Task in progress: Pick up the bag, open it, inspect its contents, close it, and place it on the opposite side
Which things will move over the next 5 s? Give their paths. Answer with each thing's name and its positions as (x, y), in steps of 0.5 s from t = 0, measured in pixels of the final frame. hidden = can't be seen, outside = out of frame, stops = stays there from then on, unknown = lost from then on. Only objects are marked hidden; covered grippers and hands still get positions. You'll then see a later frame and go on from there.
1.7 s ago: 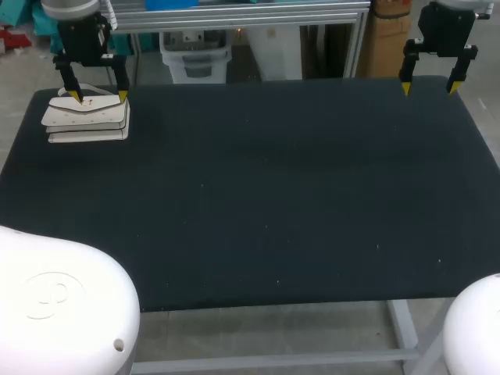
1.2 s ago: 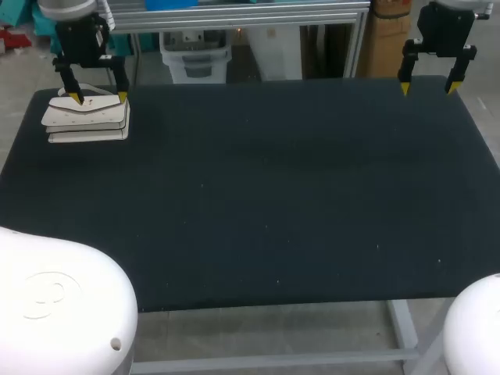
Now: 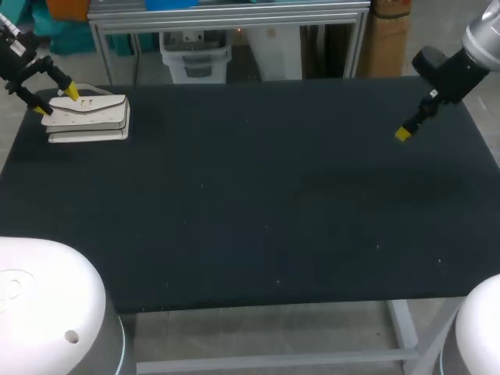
white handbag: (87, 116) (87, 116) (87, 116) (87, 116) (90, 115) (103, 118) (128, 131) (145, 143) (145, 147) stops
robot's left gripper: (59, 102) (50, 106) (38, 110) (46, 110) (51, 111) (60, 112) (89, 123) (105, 131) (97, 127) (103, 132) (105, 140)
robot's right gripper: (412, 125) (391, 136) (386, 156) (383, 166) (381, 174) (377, 175) stops

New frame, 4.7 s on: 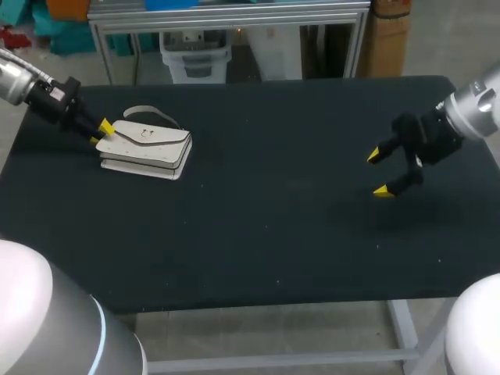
white handbag: (145, 147) (151, 150) (166, 153) (170, 155) (177, 160) (196, 168) (214, 170) (230, 168) (241, 170) (246, 173) (251, 175)
robot's left gripper: (105, 134) (109, 141) (125, 144) (129, 147) (132, 153) (155, 164) (173, 168) (190, 169) (199, 172) (207, 179) (212, 178)

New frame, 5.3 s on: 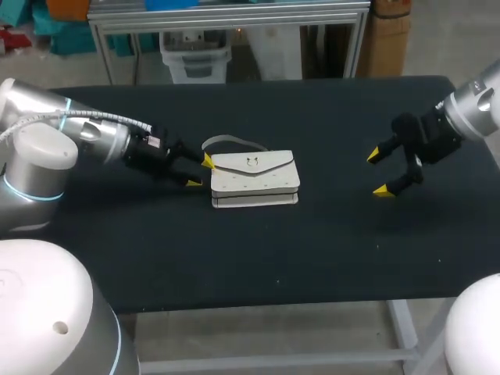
robot's left gripper: (202, 172) (173, 155) (165, 143) (166, 139) (181, 135) (182, 134) (183, 132) (181, 140) (182, 144) (183, 145) (182, 148)
robot's right gripper: (377, 174) (373, 170) (353, 167) (348, 167) (321, 173) (307, 177) (303, 177) (291, 181) (289, 177) (284, 173) (280, 173)

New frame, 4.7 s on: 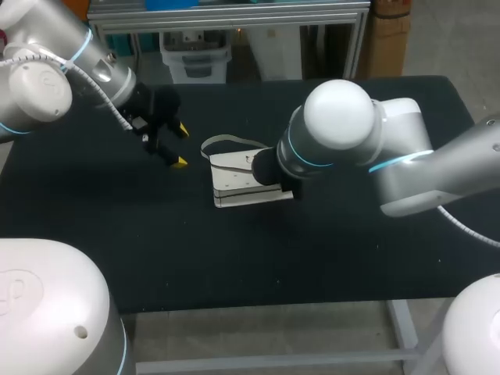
robot's left gripper: (182, 146) (183, 149) (188, 147) (189, 147) (190, 154) (191, 151) (196, 154) (201, 154) (205, 158) (212, 162) (221, 168)
robot's right gripper: (282, 173) (281, 173) (281, 176) (274, 185) (271, 188) (271, 189) (271, 189) (272, 188) (270, 191) stops

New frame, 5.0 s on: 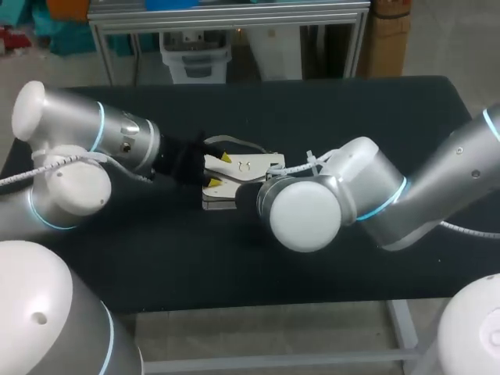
robot's left gripper: (221, 168) (226, 170) (231, 168) (231, 161) (216, 142) (220, 144) (222, 151) (225, 146) (227, 144) (229, 143) (226, 139)

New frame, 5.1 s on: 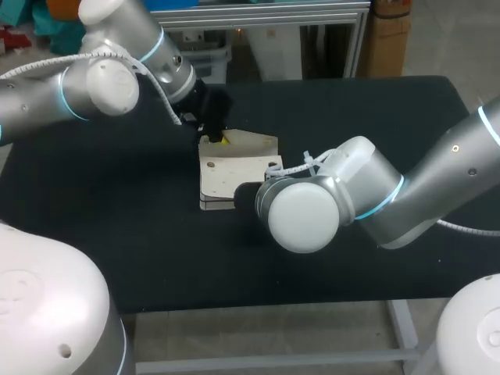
white handbag: (241, 170) (241, 167) (242, 168) (242, 168) (240, 163) (238, 159) (236, 153) (234, 147) (234, 144) (237, 143) (241, 141)
robot's left gripper: (225, 137) (224, 133) (225, 133) (226, 135) (225, 133) (223, 126) (219, 117) (215, 110) (214, 105) (216, 97) (224, 100)
robot's right gripper: (269, 191) (269, 191) (269, 191) (269, 191) (269, 191) (269, 174) (285, 164) (289, 157) (289, 151) (290, 142) (282, 126)

